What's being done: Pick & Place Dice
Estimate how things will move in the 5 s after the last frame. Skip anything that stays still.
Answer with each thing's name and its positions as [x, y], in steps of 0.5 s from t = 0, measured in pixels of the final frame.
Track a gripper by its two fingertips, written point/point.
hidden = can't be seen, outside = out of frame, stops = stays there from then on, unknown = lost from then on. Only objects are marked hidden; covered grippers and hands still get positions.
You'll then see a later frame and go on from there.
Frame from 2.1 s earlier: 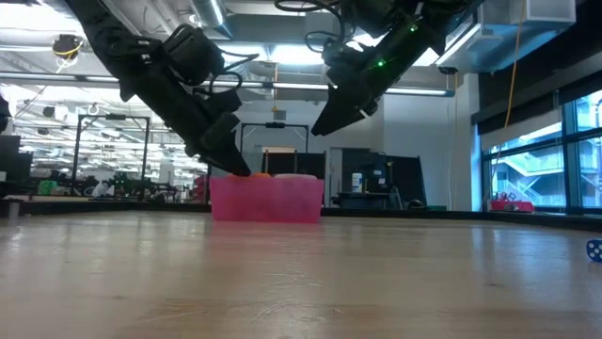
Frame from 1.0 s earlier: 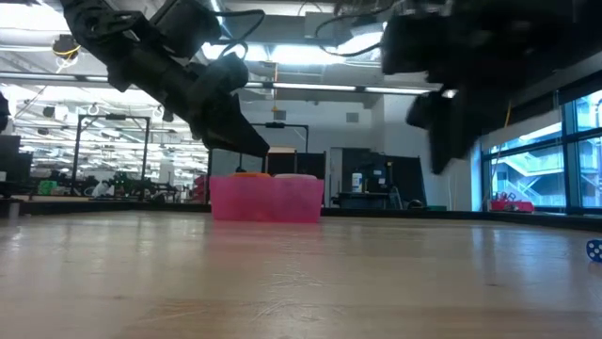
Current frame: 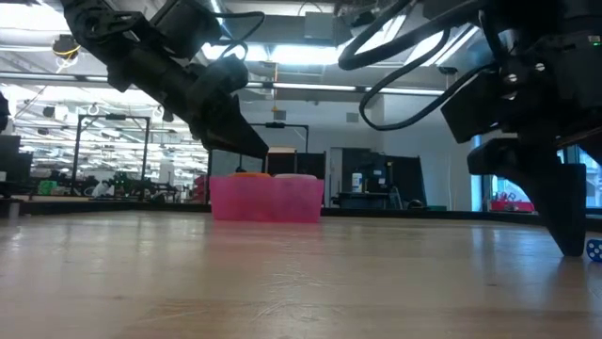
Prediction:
robot's left gripper: [263, 154]/[264, 150] [262, 154]/[264, 151] [262, 154]/[263, 150] [243, 148]/[244, 145] [225, 154]/[226, 153] stops
robot's right gripper: outside/[583, 253] outside/[600, 255] [457, 208]/[449, 207] [312, 147]/[312, 144] [305, 185]/[306, 181] [304, 185]/[307, 178] [318, 147]/[319, 143] [361, 136]/[358, 133] [403, 63]/[403, 64] [445, 63]/[442, 71] [483, 36]/[473, 48]

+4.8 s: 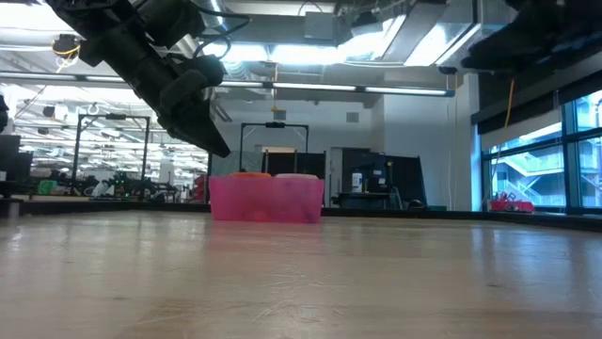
robot's left gripper: [226, 153]/[227, 152] [226, 153]/[227, 152] [226, 153]/[227, 152] [226, 153]/[227, 152] [225, 77]/[225, 73] [173, 42]/[171, 37] [162, 67]/[159, 63] [164, 92]/[161, 89] [164, 96]/[162, 93] stops
robot's right gripper: [466, 55]/[460, 65] [506, 3]/[492, 19] [498, 12]/[484, 27] [479, 50]/[467, 62] [476, 67]/[464, 79] [475, 73]/[464, 85] stops

